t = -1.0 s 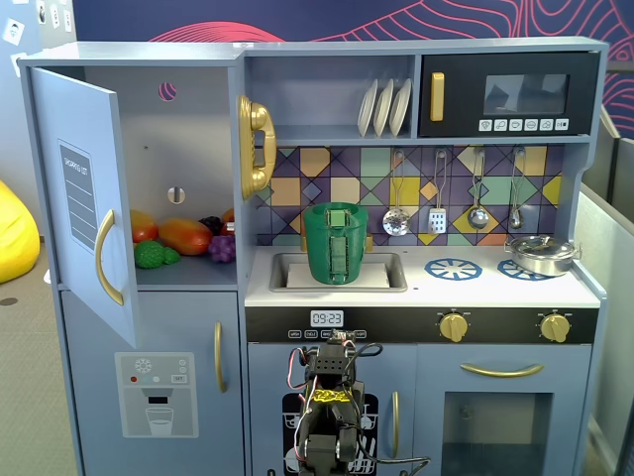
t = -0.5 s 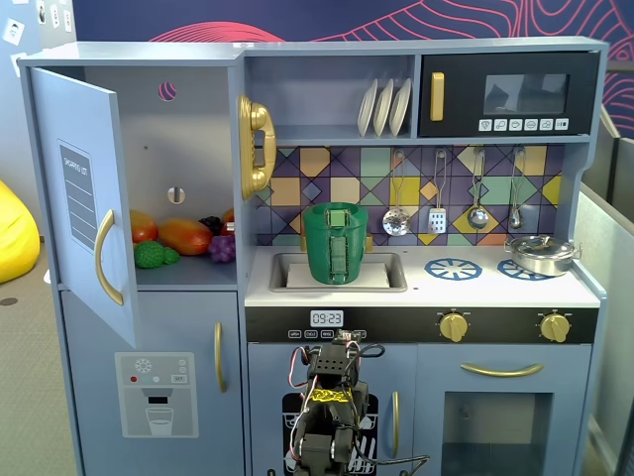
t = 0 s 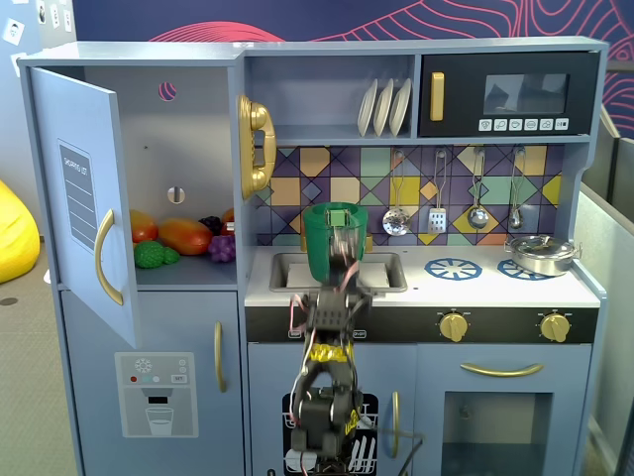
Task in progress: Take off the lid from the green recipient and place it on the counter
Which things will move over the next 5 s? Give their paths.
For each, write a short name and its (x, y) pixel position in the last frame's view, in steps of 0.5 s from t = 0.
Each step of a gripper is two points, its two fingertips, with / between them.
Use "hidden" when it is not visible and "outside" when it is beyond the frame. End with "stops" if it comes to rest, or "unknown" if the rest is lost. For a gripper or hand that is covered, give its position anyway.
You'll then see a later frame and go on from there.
green lid: (336, 215) (336, 215) (336, 215) (335, 215) (351, 219) (390, 231) (430, 243) (455, 263) (456, 276) (451, 278) (450, 278)
black robot gripper: (334, 267)/(352, 267) (326, 235)/(350, 235) (323, 217)/(349, 217) (325, 213)/(346, 213) (341, 218)/(359, 219) (377, 230)/(395, 233) (414, 242)/(430, 247) (438, 261)/(454, 268) (439, 273)/(457, 280) (424, 268)/(446, 277) (382, 270)/(399, 276)

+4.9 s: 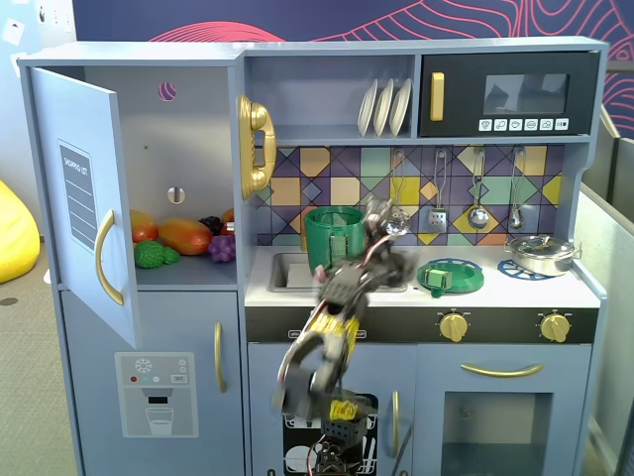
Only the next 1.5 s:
black robot gripper: (394, 253)/(413, 261) (332, 339)/(344, 339) (331, 349)/(341, 349) (330, 359)/(338, 359)

